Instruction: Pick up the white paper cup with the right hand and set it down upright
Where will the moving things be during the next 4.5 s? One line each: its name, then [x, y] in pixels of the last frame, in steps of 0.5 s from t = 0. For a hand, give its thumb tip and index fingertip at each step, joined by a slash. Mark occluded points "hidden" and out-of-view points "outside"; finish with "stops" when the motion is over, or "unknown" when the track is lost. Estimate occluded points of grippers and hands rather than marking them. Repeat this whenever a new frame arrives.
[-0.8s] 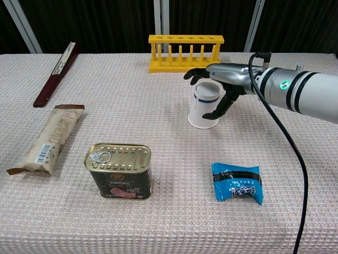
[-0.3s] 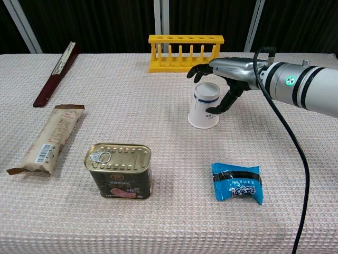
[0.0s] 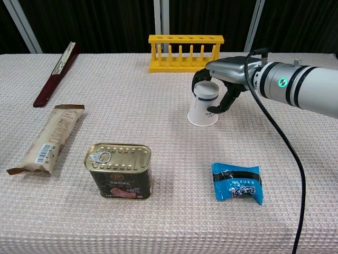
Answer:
white paper cup: [203, 104] [202, 94] [214, 98] [227, 110] [230, 112] [224, 108] [213, 96] [204, 96] [208, 100] [209, 100]
right robot hand: [208, 109]/[193, 92] [207, 95]/[199, 78] [221, 102]/[212, 83] [248, 115]/[225, 76] [238, 125]/[210, 88] [219, 123]/[201, 97] [205, 104]/[198, 83] [195, 100]/[190, 75] [216, 100]/[208, 59] outside

